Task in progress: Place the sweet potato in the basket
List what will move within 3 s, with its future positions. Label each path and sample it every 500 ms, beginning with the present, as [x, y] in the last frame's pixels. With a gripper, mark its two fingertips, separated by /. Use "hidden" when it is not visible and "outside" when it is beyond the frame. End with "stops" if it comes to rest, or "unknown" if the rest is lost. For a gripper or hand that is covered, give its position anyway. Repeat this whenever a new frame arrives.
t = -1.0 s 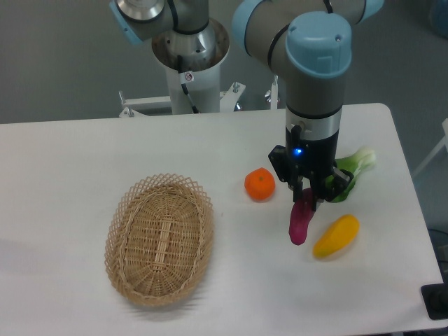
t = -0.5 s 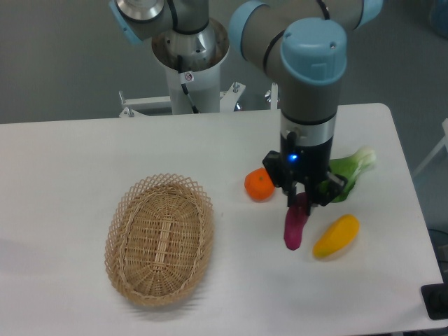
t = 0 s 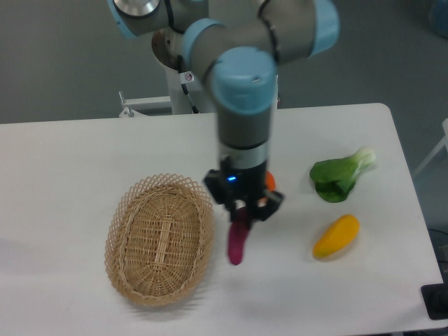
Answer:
purple sweet potato: [238, 238] [168, 248] [155, 245] [162, 247] [173, 249] stops
gripper: [248, 224]/[238, 220] [178, 235]/[169, 232] [165, 233]/[158, 228] [167, 237]/[155, 229] [184, 238]/[154, 221] [233, 237]/[196, 225] [297, 198]/[257, 182]

